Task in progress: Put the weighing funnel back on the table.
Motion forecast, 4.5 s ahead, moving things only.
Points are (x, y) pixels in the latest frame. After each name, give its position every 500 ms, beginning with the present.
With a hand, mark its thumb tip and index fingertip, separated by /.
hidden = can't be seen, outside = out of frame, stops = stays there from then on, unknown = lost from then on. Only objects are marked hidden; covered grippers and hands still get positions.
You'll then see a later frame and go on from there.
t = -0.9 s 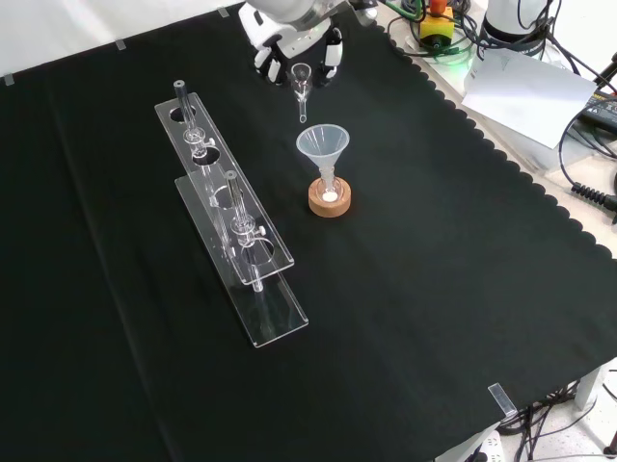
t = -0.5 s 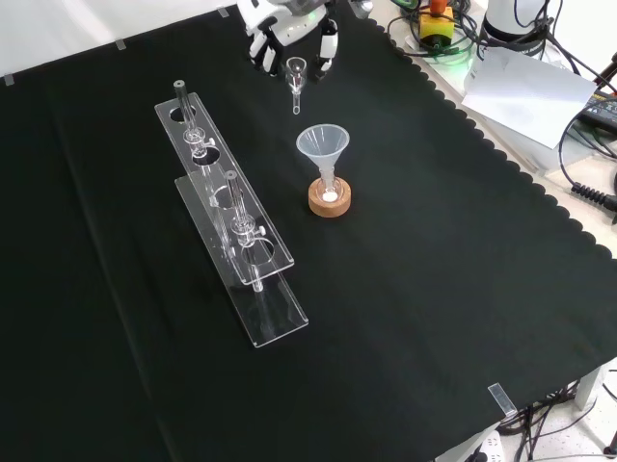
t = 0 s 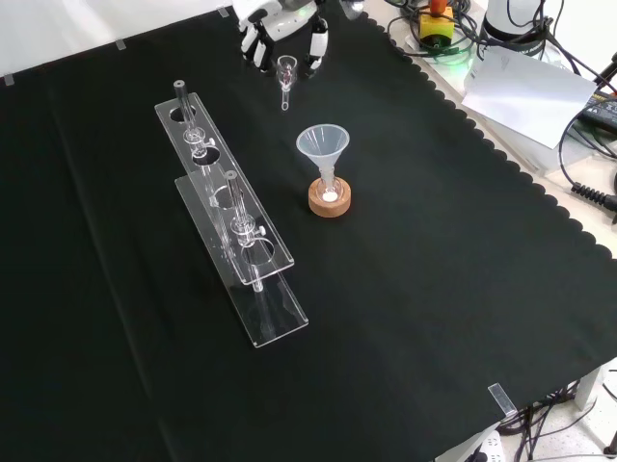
glass weighing funnel: (286, 78) (278, 91) (267, 107) (261, 116) (258, 124) (254, 129) (254, 132) (253, 135) (252, 138) (252, 141)
five-fingered robot hand: (305, 74)/(269, 72) (294, 88)/(259, 84) (283, 103)/(249, 99) (277, 113)/(243, 109) (274, 120)/(240, 117) (270, 125)/(236, 122) (269, 129)/(235, 126) (270, 131)/(232, 129) (271, 133)/(228, 130) (272, 135)/(225, 132)

